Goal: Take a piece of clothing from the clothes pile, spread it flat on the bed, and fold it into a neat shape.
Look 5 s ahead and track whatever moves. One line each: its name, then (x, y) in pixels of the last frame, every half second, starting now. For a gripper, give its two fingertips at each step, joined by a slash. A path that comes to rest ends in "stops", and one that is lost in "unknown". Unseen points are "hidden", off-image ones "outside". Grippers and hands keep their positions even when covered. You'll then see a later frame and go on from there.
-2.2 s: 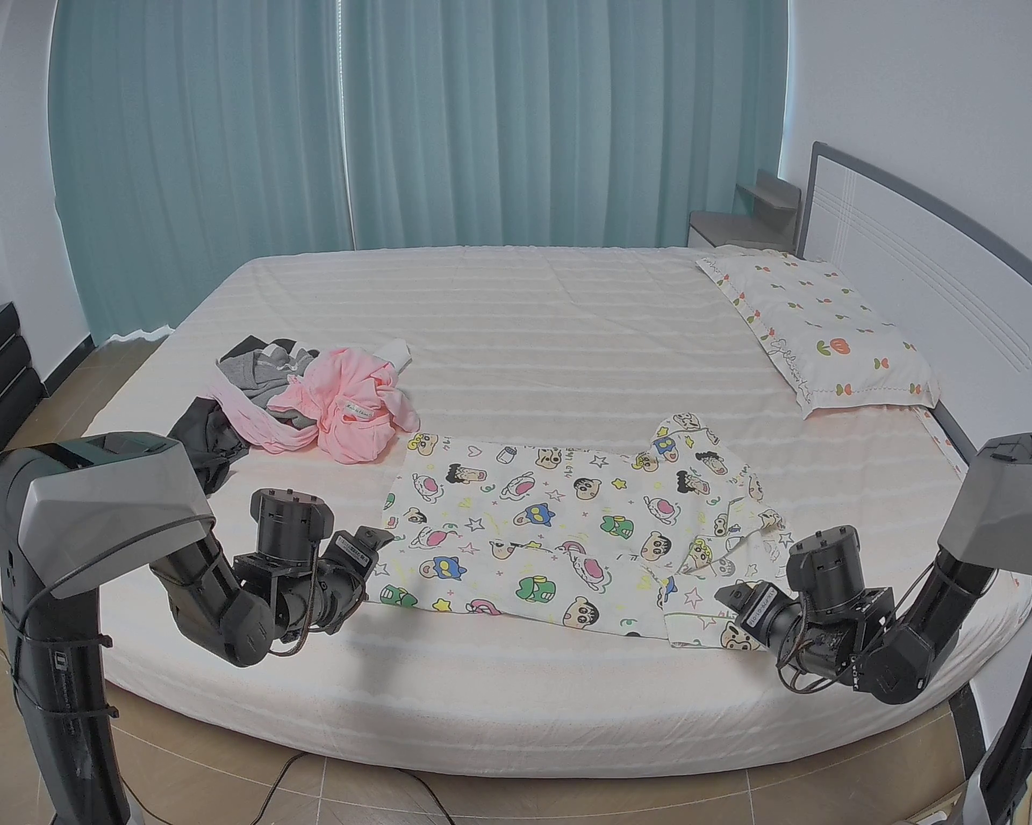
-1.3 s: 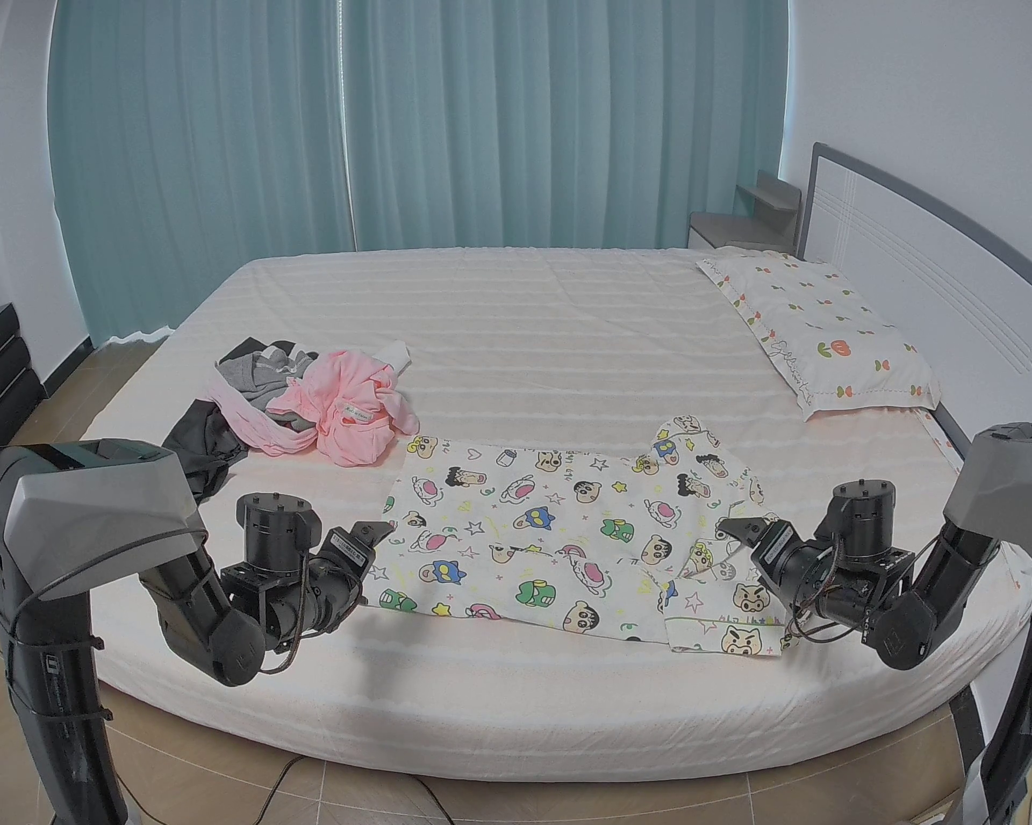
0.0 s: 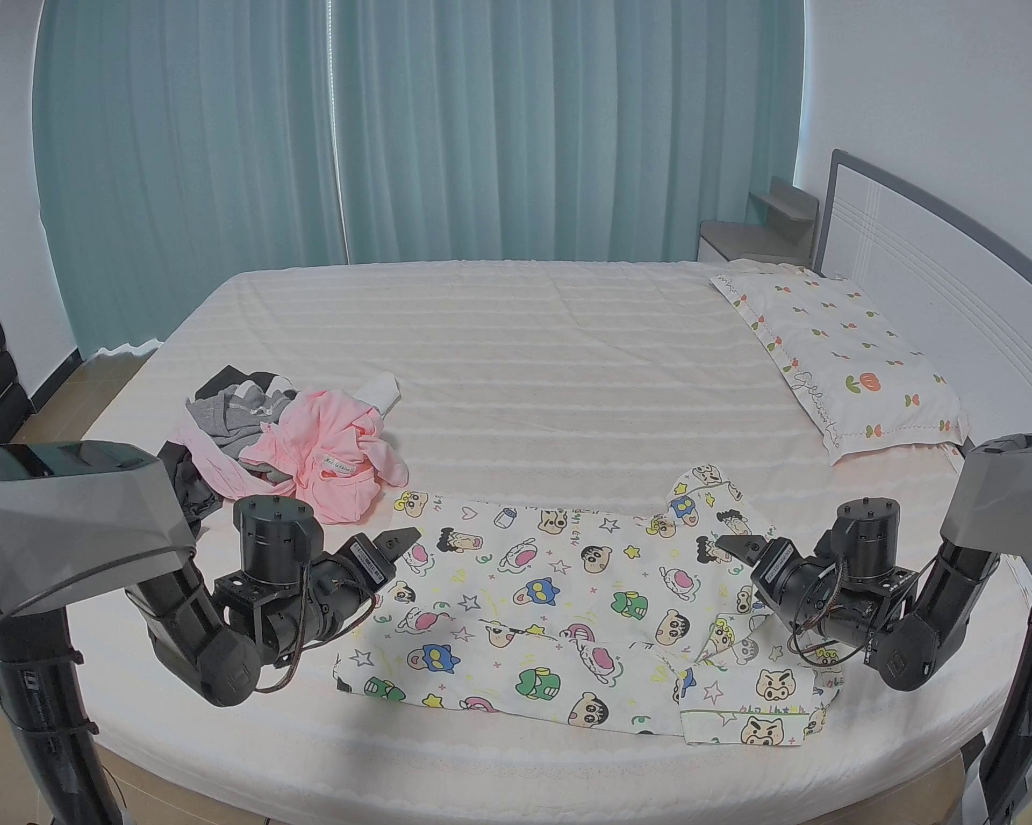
robot's left gripper: (361, 583)/(415, 538) (349, 588)/(408, 584) (351, 643)/(404, 652) (343, 657)/(396, 667) (339, 663)/(392, 673) (332, 654)/(385, 661) (366, 660)/(369, 661) (352, 673)/(354, 673) (342, 688)/(344, 689) (338, 697)/(340, 698) (317, 693)/(361, 701)

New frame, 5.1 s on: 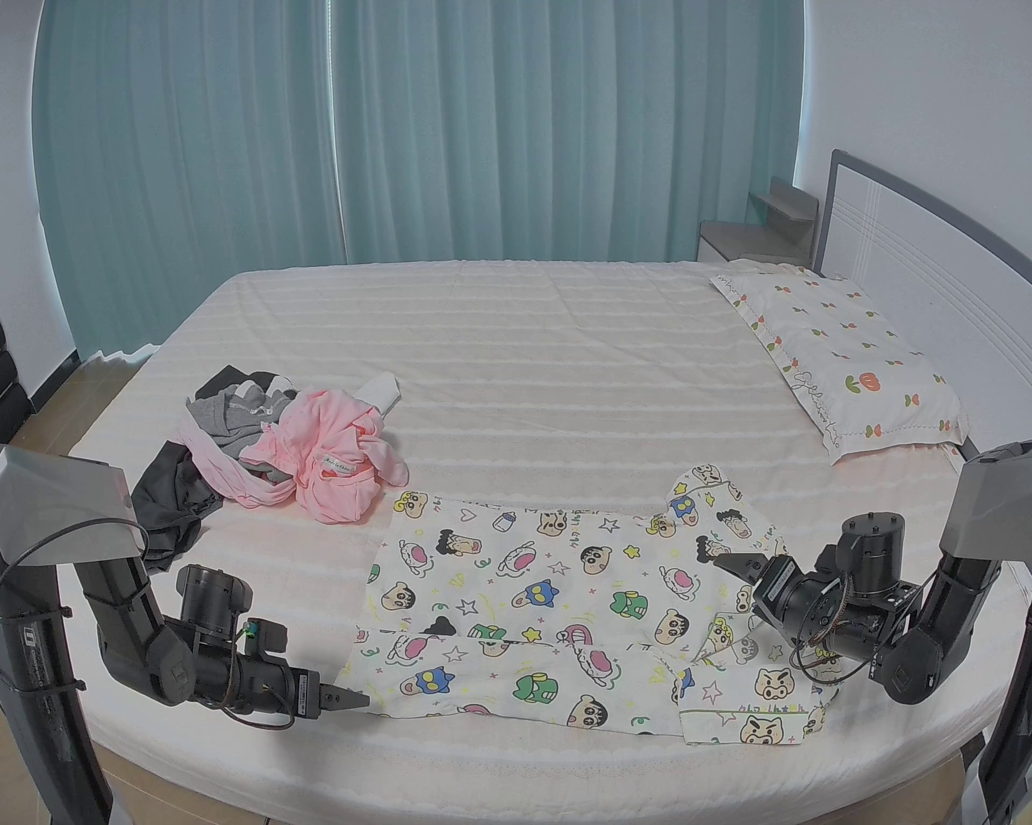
white cartoon-print pajama top: (587, 616) (587, 624) (588, 632) stops
robot's left gripper: (311, 692)/(367, 698) (325, 655)/(372, 624) (331, 610)/(382, 581) (360, 538)/(416, 516) (376, 527)/(432, 510) (392, 530)/(439, 516) (403, 510)/(406, 509) (396, 507)/(399, 506) stops
robot's right gripper: (719, 561)/(756, 608) (719, 561)/(756, 608) (719, 561)/(756, 608) (717, 564)/(754, 611) (716, 566)/(754, 612) (715, 567)/(754, 613) (722, 550)/(762, 594) (729, 477)/(774, 520) (730, 501)/(773, 528) (724, 513)/(762, 538) (733, 527)/(736, 529)

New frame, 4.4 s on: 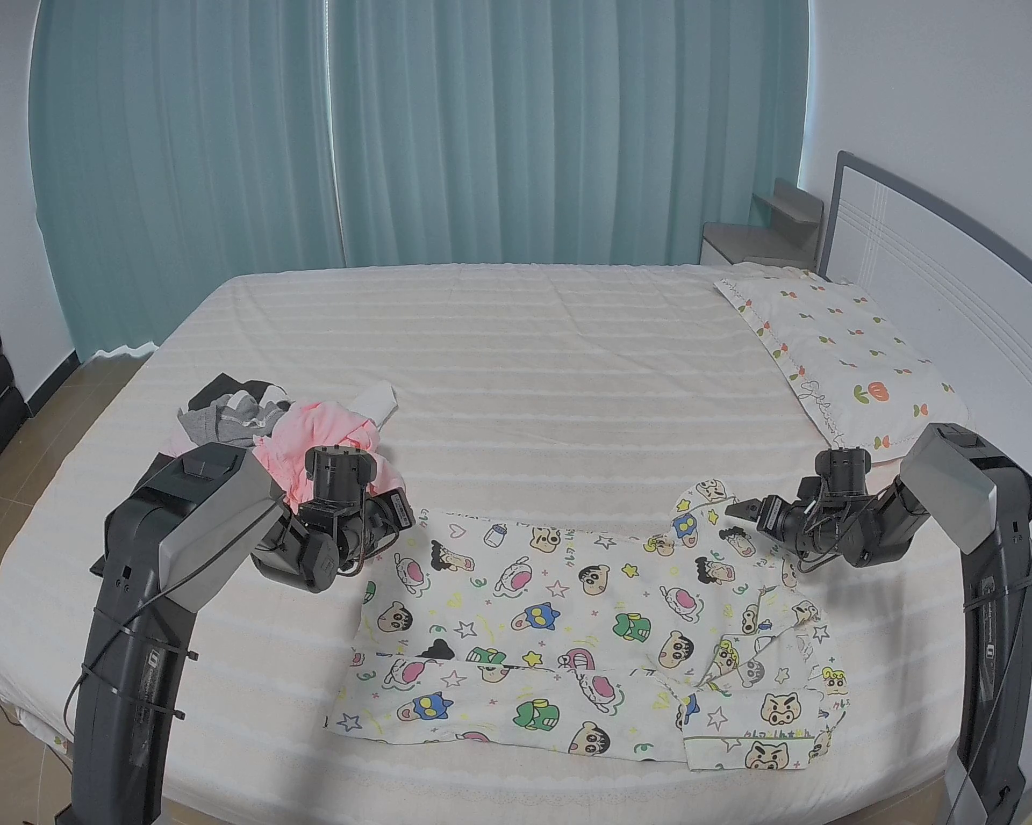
white cartoon-print pajama top: (589, 638) (588, 637) (587, 637) (586, 635) (585, 633) (585, 635) (584, 641) (584, 652) (585, 663) (587, 671) (589, 677)
robot's left gripper: (390, 507)/(393, 506) (390, 507)/(392, 506) (388, 505)/(391, 504) (384, 493)/(386, 492) (380, 487)/(383, 486) (375, 485)/(378, 484) (367, 492)/(370, 491) (359, 511)/(362, 511) (350, 544)/(353, 543) (351, 586)/(353, 585) (355, 605)/(357, 604)
robot's right gripper: (727, 512)/(766, 537) (728, 524)/(740, 532) (744, 523)/(746, 524) (759, 508)/(761, 509) (765, 506)/(766, 507) (773, 506)/(774, 507) (783, 520)/(783, 521) (797, 546)/(798, 547) (796, 613)/(797, 613) (802, 647)/(803, 647) (797, 672)/(798, 672)

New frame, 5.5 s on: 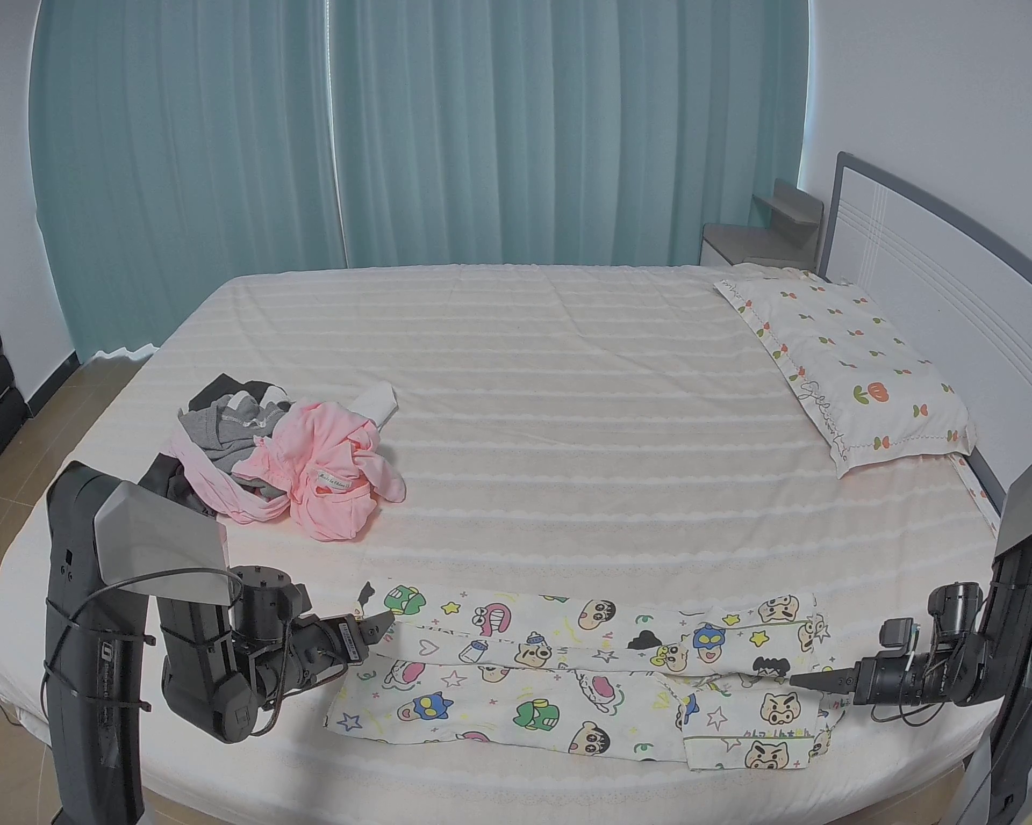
robot's left gripper: (325, 624)/(386, 614) (309, 626)/(347, 583) (308, 623)/(340, 575) (312, 629)/(345, 582) (313, 631)/(346, 585) (316, 636)/(351, 590) (330, 632)/(371, 592) (346, 631)/(400, 607) (358, 605)/(412, 588) (369, 602)/(418, 588) (385, 590)/(388, 589)
robot's right gripper: (794, 679)/(816, 682) (804, 666)/(835, 667) (770, 662)/(806, 661) (774, 640)/(797, 646) (789, 648)/(791, 648) (804, 651)/(805, 652) (785, 661)/(818, 669) (794, 658)/(826, 664) (794, 663)/(825, 670) stops

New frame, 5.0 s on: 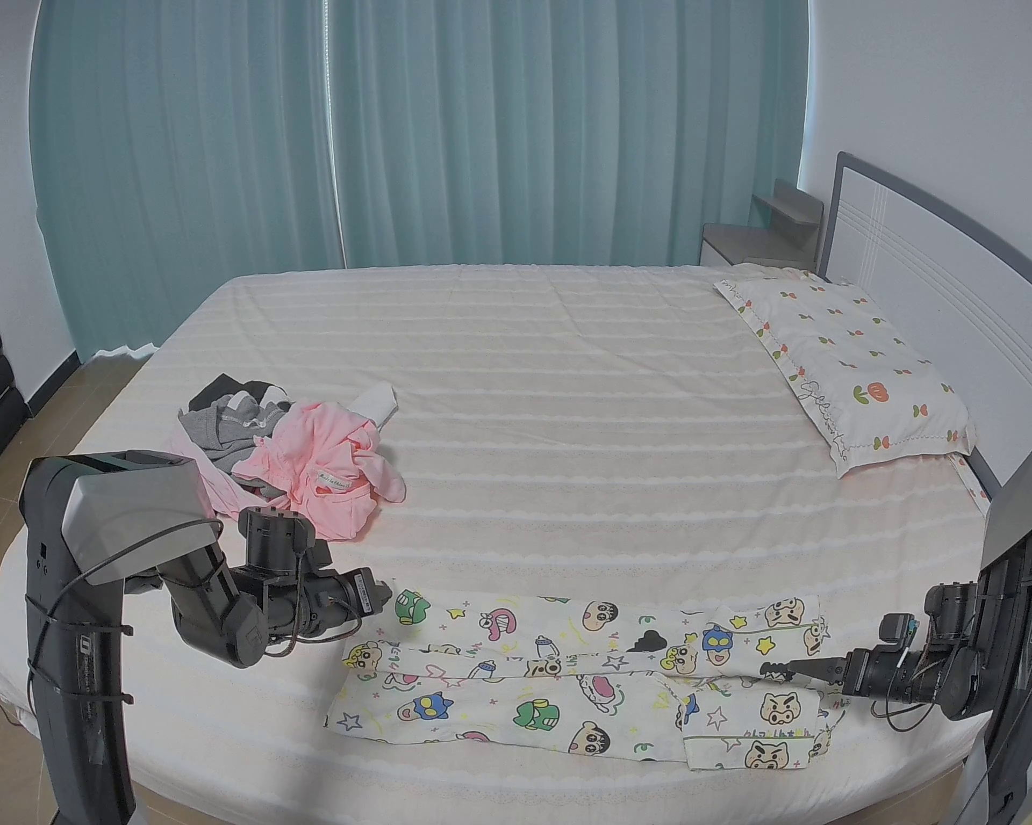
robot's left gripper: (385, 590)/(388, 589) (381, 560)/(384, 559) (386, 524)/(389, 523) (385, 529)/(387, 529) (355, 570)/(397, 555) (359, 598)/(408, 579) (365, 609)/(415, 595) (384, 609)/(395, 606) (380, 592)/(383, 591) (380, 542)/(383, 541) (390, 534)/(393, 533)

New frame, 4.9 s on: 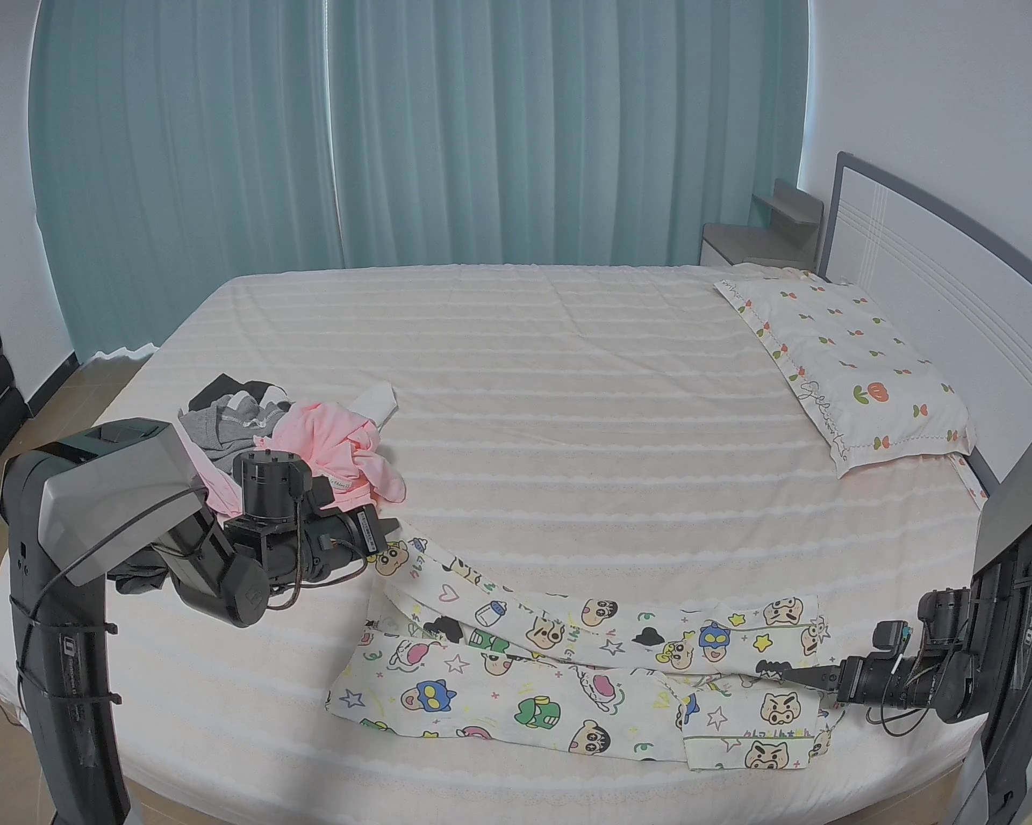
robot's left gripper: (392, 526)/(394, 525) (376, 562)/(378, 562) (371, 606)/(374, 605) (336, 627)/(389, 612) (331, 618)/(372, 586) (333, 641)/(374, 610) stops
robot's right gripper: (786, 675)/(819, 681) (786, 675)/(818, 681) (786, 675)/(818, 681) (788, 669)/(821, 675) (801, 619)/(836, 628) (782, 587)/(806, 594) (793, 586)/(795, 586) (797, 595)/(801, 597) (795, 568)/(833, 584) (723, 580)/(767, 598) (725, 613)/(770, 632)

